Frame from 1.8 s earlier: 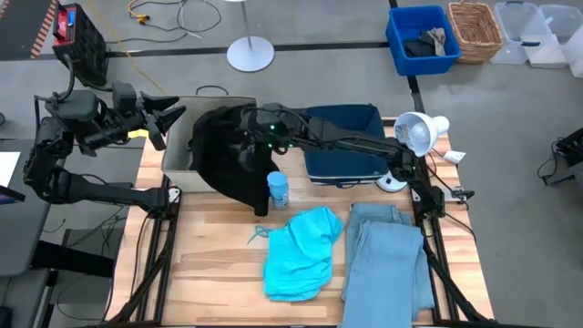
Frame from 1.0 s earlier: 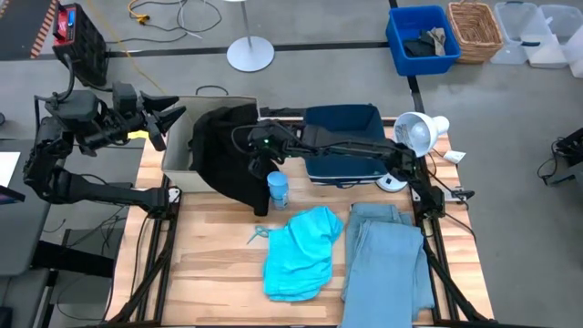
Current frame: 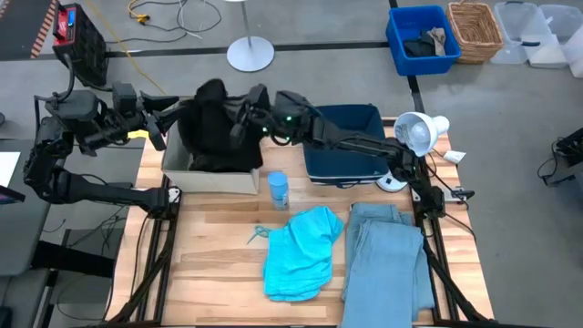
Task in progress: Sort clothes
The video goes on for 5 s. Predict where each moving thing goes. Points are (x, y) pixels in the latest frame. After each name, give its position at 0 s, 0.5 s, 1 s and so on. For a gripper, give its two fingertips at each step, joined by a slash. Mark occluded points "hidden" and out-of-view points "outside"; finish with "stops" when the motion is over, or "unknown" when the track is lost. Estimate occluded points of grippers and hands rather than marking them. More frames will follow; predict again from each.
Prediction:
robot's left gripper: (180, 98)/(187, 107) (180, 98)/(187, 106) (180, 97)/(187, 106) (180, 98)/(187, 106) (180, 98)/(187, 106) (186, 105)/(191, 115) (217, 131)/(217, 143) (224, 136)/(224, 148) (252, 159)/(252, 169) (275, 211)/(271, 221) (298, 250)/(294, 260)
robot's right gripper: (218, 102)/(219, 102) (214, 95)/(214, 95) (213, 114)/(218, 108) (231, 128)/(237, 117) (248, 123)/(253, 115) (292, 147)/(298, 141) (320, 217)/(326, 211) (324, 253)/(331, 245) (326, 231)/(335, 221) (363, 228)/(371, 219) (373, 241)/(380, 231)

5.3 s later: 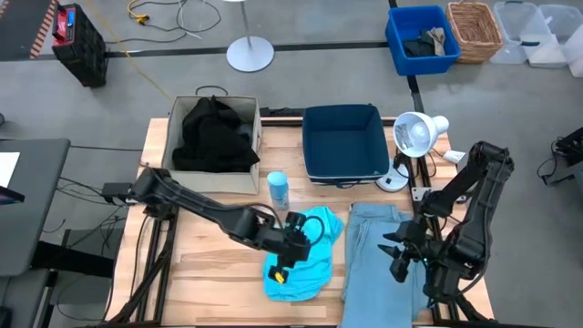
turquoise shorts: (301, 254) (301, 254) (301, 255) (301, 256) (311, 253) (332, 224) (346, 155) (341, 127) (341, 135) (341, 141) (340, 146)
robot's left gripper: (307, 249)/(304, 260) (302, 247)/(297, 263) (299, 247)/(295, 262) (295, 255)/(294, 262) (307, 259)/(307, 260) (330, 219)/(330, 220) (332, 132)/(332, 133) (335, 100)/(335, 100) (339, 111)/(339, 112) (335, 127)/(336, 138) (342, 209)/(337, 224)
robot's right gripper: (378, 246)/(383, 236) (378, 249)/(382, 240) (373, 258)/(378, 249) (374, 260)/(379, 251) (375, 259)/(380, 250) (375, 258)/(380, 249) (371, 257)/(376, 248) (364, 250)/(369, 242) (358, 243)/(365, 236) stops

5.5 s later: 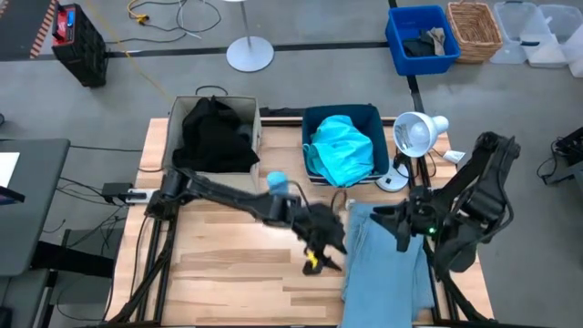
light blue jeans: (385, 269) (385, 269) (385, 269) (386, 269) (387, 269) (389, 270) (391, 271) (385, 261) (370, 210) (352, 145) (339, 111)
robot's left gripper: (347, 256)/(342, 271) (353, 268)/(358, 280) (352, 266)/(363, 275) (344, 269)/(356, 277) (357, 274)/(368, 279) (365, 274)/(366, 275) (385, 276)/(385, 276) (386, 256)/(387, 257) (369, 190)/(369, 191) (349, 125)/(349, 125) (333, 88)/(333, 89)
robot's right gripper: (370, 216)/(373, 210) (372, 208)/(375, 199) (379, 223)/(380, 212) (382, 229)/(383, 217) (381, 229)/(382, 217) (376, 221)/(378, 210) (375, 220)/(377, 209) (377, 222)/(377, 210) (406, 210)/(403, 193) (400, 217)/(398, 201) (386, 196)/(386, 182)

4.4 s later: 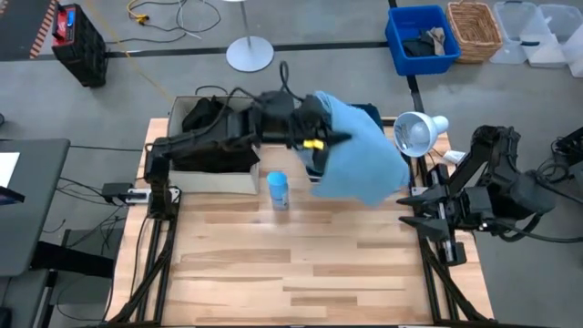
light blue jeans: (354, 151) (343, 118) (331, 123) (330, 142) (334, 148) (340, 152) (345, 149) (350, 133) (354, 117) (350, 134) (346, 144)
robot's left gripper: (350, 134)/(350, 134) (336, 93)/(336, 93) (330, 98)/(330, 99) (323, 111)/(323, 111) (341, 101)/(341, 102) (350, 125)/(350, 125) (349, 126)/(349, 127) (360, 96)/(360, 97) (355, 86)/(355, 87) (343, 98)/(344, 99) (338, 136)/(338, 136)
robot's right gripper: (401, 218)/(399, 201) (389, 201)/(389, 186) (376, 180)/(378, 166) (372, 170)/(375, 158) (372, 170)/(375, 158) (372, 171)/(375, 159) stops

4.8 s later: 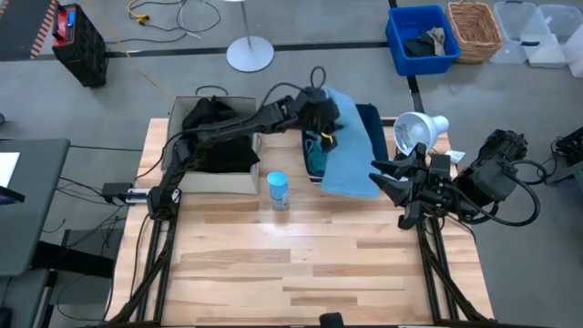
light blue jeans: (348, 145) (344, 144) (345, 145) (346, 147) (343, 147) (343, 150) (344, 153) (344, 157) stops
robot's left gripper: (343, 123)/(343, 124) (333, 145)/(334, 147) (339, 146)/(344, 156) (338, 121)/(344, 135) (321, 106)/(324, 108) (332, 143)/(332, 144) (325, 164)/(325, 164) (340, 132)/(344, 140) (299, 141)/(304, 148) (283, 153)/(287, 160) (292, 145)/(296, 152)

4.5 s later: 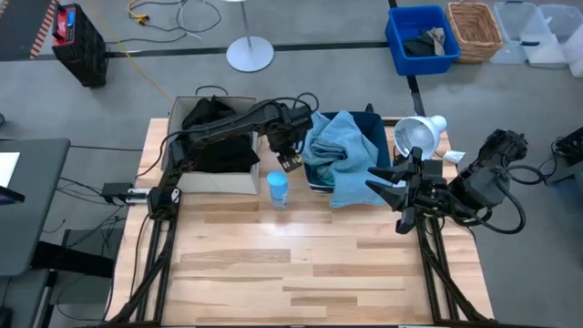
robot's left gripper: (283, 153)/(287, 160) (292, 145)/(296, 152) (319, 134)/(323, 142) (320, 155)/(324, 161) (336, 143)/(341, 152) (345, 125)/(349, 137) (343, 173)/(341, 188) (341, 176)/(340, 189) (340, 174)/(340, 175) (337, 150)/(338, 150) (319, 157)/(320, 158)

